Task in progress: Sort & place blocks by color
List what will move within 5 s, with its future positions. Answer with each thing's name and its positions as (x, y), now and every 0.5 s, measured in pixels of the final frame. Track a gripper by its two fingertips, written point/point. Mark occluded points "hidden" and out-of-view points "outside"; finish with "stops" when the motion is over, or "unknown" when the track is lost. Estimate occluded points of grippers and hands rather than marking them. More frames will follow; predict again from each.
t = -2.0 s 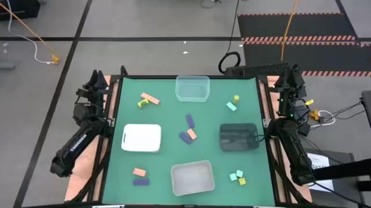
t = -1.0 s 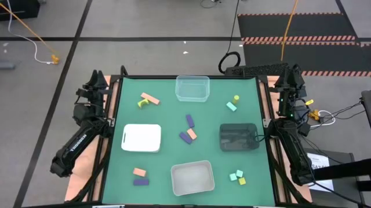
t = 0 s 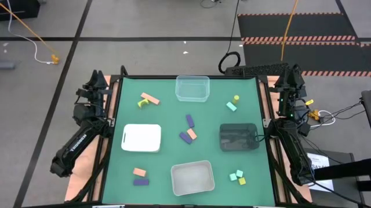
robot's left gripper: (96, 70)/(101, 71) (96, 70)/(101, 71) (96, 70)/(101, 71) (96, 70)/(101, 71) (96, 70)/(101, 71) (96, 70)/(101, 71) (98, 70)/(100, 71) (104, 71)/(105, 71) (110, 72)/(110, 73) (116, 75)/(113, 75) (116, 74)/(112, 76)
robot's right gripper: (283, 70)/(289, 70) (283, 70)/(289, 70) (283, 70)/(289, 70) (283, 70)/(289, 70) (283, 70)/(290, 70) (284, 70)/(292, 70) (287, 70)/(287, 70) (287, 70)/(285, 70) (288, 70)/(284, 70) (283, 69)/(281, 69) (271, 61)/(272, 59)

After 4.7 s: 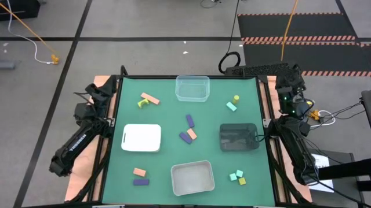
yellow cylinder block: (236, 99) (236, 99) (236, 99) (236, 99) (236, 99) (236, 99) (236, 99) (236, 99) hidden (218, 55) (214, 54)
robot's left gripper: (116, 76)/(113, 77) (119, 69)/(117, 72) (146, 62)/(147, 64) (159, 60)/(161, 63) (159, 57)/(160, 60) stops
robot's right gripper: (281, 66)/(280, 66) (265, 57)/(267, 55) (251, 63)/(253, 61) (231, 71)/(235, 67) (224, 83)/(230, 78) (230, 96)/(237, 92) (231, 96)/(240, 93) (231, 100)/(238, 97) (234, 98)/(237, 96) (219, 61)/(222, 60) (218, 52)/(219, 50)

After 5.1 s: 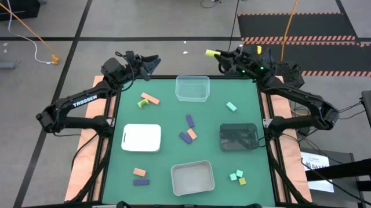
yellow cylinder block: (213, 54) (194, 76) (196, 86) (198, 91) stops
mint rectangular block: (231, 106) (231, 106) (231, 106) (231, 106) (231, 106) (231, 106) hidden hidden hidden (212, 70) (206, 106)
robot's left gripper: (158, 56)/(160, 60) (159, 60)/(162, 63) (159, 61)/(162, 64) (159, 66)/(163, 68) (159, 67)/(163, 69) (161, 68)/(164, 71) (161, 70)/(165, 73) stops
robot's right gripper: (215, 54)/(216, 52) (194, 76)/(196, 73) (192, 82)/(194, 80) (192, 85)/(197, 81) (220, 92)/(226, 87) (226, 104)/(233, 100) (231, 111)/(236, 109) (223, 101)/(226, 100) (212, 70)/(213, 68) (211, 71)/(211, 69) (206, 109)/(206, 108)

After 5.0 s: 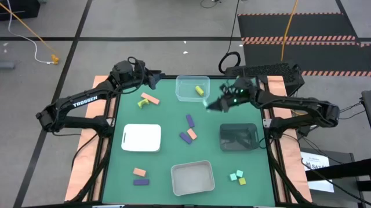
mint rectangular block: (206, 106) (225, 130) (232, 138) (234, 143) stops
yellow arch block: (143, 103) (143, 103) (143, 103) (143, 103) hidden (143, 103) (143, 103) (145, 103) (147, 103) (158, 81) (166, 70)
robot's left gripper: (161, 71)/(165, 74) (161, 71)/(165, 74) (160, 70)/(164, 72) (160, 79)/(164, 83) (149, 92)/(154, 98) (138, 99)/(143, 103) (137, 100)/(143, 104) (137, 103)/(141, 105) (145, 101)/(145, 102) (158, 79)/(158, 80) (166, 67)/(166, 68)
robot's right gripper: (206, 109)/(206, 108) (226, 133)/(228, 132) (237, 142)/(238, 140) (237, 146)/(240, 140) (227, 143)/(229, 137) (217, 122)/(219, 116) (214, 110)/(217, 105) (213, 105)/(216, 100) (213, 105)/(216, 100) (213, 102)/(217, 97) (212, 86)/(216, 81)

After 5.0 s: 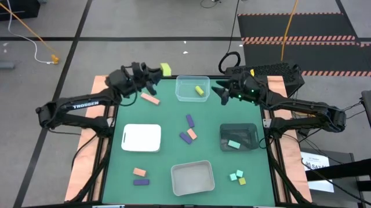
yellow arch block: (166, 70) (174, 76) (183, 81) (188, 85) (189, 86) stops
robot's left gripper: (166, 67)/(166, 68) (170, 66)/(171, 67) (184, 78)/(185, 78) (185, 88)/(186, 88) (185, 87)/(187, 88) (184, 79)/(188, 83) (162, 90)/(163, 96) (159, 95)/(159, 101) (157, 94)/(157, 99) (153, 96)/(152, 102) (152, 100)/(151, 105)
robot's right gripper: (212, 86)/(216, 81) (210, 84)/(214, 79) (207, 82)/(211, 77) (207, 80)/(212, 75) (209, 77)/(214, 73) stops

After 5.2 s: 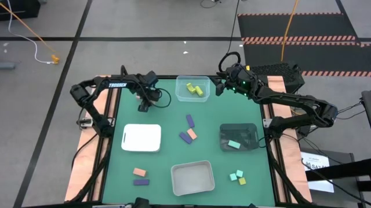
long orange block: (146, 99) (144, 103) (165, 90) (176, 89) (179, 95) (171, 121) (147, 140) (139, 138) (140, 139) stops
robot's left gripper: (152, 101)/(151, 107) (152, 100)/(152, 102) (171, 85)/(172, 87) (183, 80)/(183, 83) (185, 83)/(185, 85) (177, 117)/(178, 118) (156, 136)/(157, 137) (147, 134)/(148, 135) (148, 133)/(150, 136) (151, 135)/(154, 138) (159, 124)/(161, 128)
robot's right gripper: (210, 77)/(216, 73) (210, 77)/(216, 73) (210, 77)/(216, 73) (212, 75)/(218, 71) (212, 75)/(218, 71) (212, 77)/(218, 74) (214, 84)/(220, 81) (214, 84)/(220, 81) (214, 84)/(220, 81) (211, 85)/(216, 81) (203, 96)/(208, 90)

